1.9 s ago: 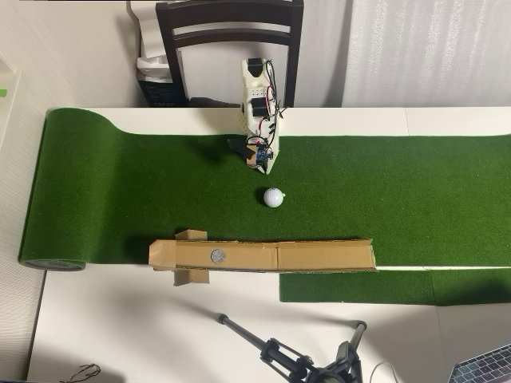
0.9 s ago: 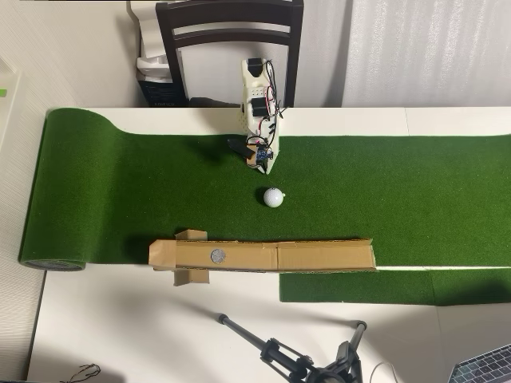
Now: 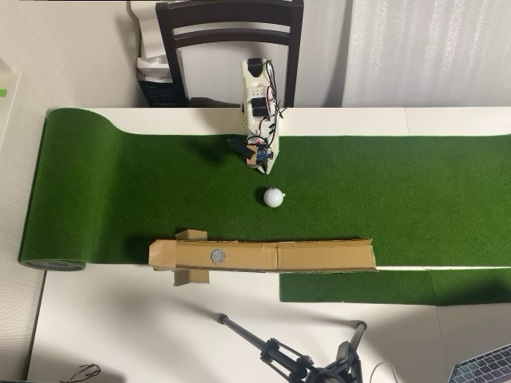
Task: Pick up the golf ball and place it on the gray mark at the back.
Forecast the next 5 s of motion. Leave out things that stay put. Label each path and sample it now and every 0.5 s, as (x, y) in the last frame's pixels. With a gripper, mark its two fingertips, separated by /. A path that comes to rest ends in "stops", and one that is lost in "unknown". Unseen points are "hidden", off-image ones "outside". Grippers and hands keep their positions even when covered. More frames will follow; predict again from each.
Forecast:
gripper: (264, 178)/(264, 178) (264, 178)/(264, 178) (264, 178)/(264, 178) (264, 178)/(264, 178) (264, 178)/(264, 178) (264, 178)/(264, 178) (264, 178)/(264, 178) (264, 178)/(266, 175) (264, 170)/(267, 164) (265, 175)/(269, 165) (275, 185)/(278, 171)

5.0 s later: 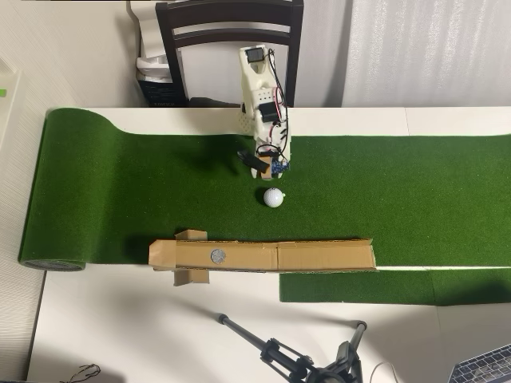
gripper: (275, 185)/(278, 171) (282, 194)/(285, 176) (291, 203)/(294, 183) (286, 206)/(290, 183) (281, 199)/(286, 175) (284, 207)/(288, 184) (283, 211)/(289, 187) (286, 210)/(290, 186) (283, 204)/(287, 179) stops

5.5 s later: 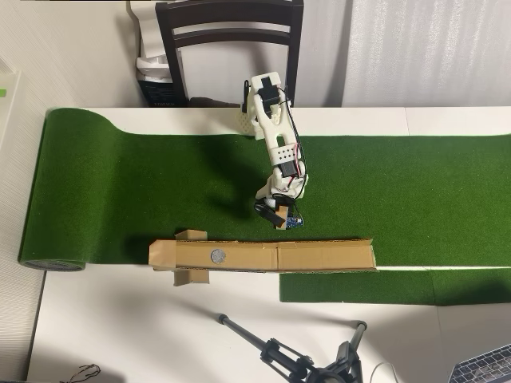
white golf ball: (273, 197) (273, 197) (273, 197) (273, 197) (273, 197) (273, 197) hidden hidden hidden (229, 231) (222, 244)
gripper: (285, 208)/(289, 184) (285, 208)/(288, 187) (285, 208)/(288, 187) (283, 211)/(287, 189) (283, 211)/(287, 189) (283, 209)/(287, 188) (282, 209)/(286, 193) (283, 217)/(287, 201) (274, 229)/(279, 213) (244, 240)/(248, 227) (225, 258)/(230, 246)

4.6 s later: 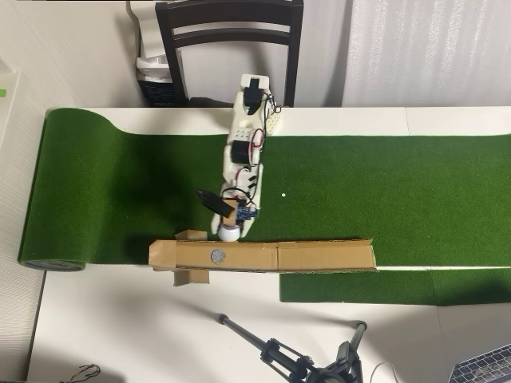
white golf ball: (229, 231) (220, 247) (225, 248) (226, 252) (226, 252) (227, 253) (229, 254) (278, 256) (389, 257) (459, 261) hidden
gripper: (236, 243)/(240, 230) (225, 259)/(230, 247) (230, 260)/(234, 248) (231, 265)/(236, 251) (231, 265)/(236, 252) (231, 265)/(236, 251) (231, 265)/(235, 251) (231, 264)/(236, 246) (231, 264)/(236, 246) (235, 249)/(239, 228) (242, 214)/(246, 191)

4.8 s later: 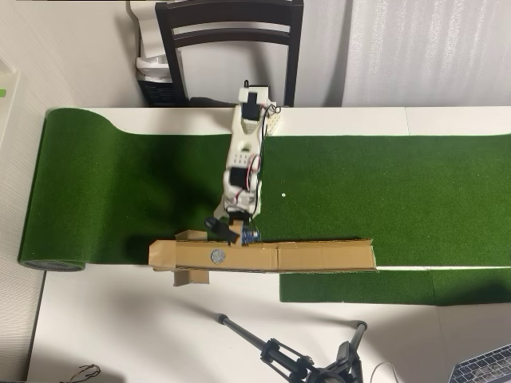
gripper: (242, 228)/(245, 205) (247, 192)/(250, 170) (248, 178)/(253, 165) (247, 194)/(252, 189) (247, 193)/(251, 192) (250, 186)/(255, 177) (256, 177)/(260, 163) (256, 174)/(260, 160) (256, 174)/(258, 167) (256, 173)/(256, 173) (253, 177)/(253, 177)

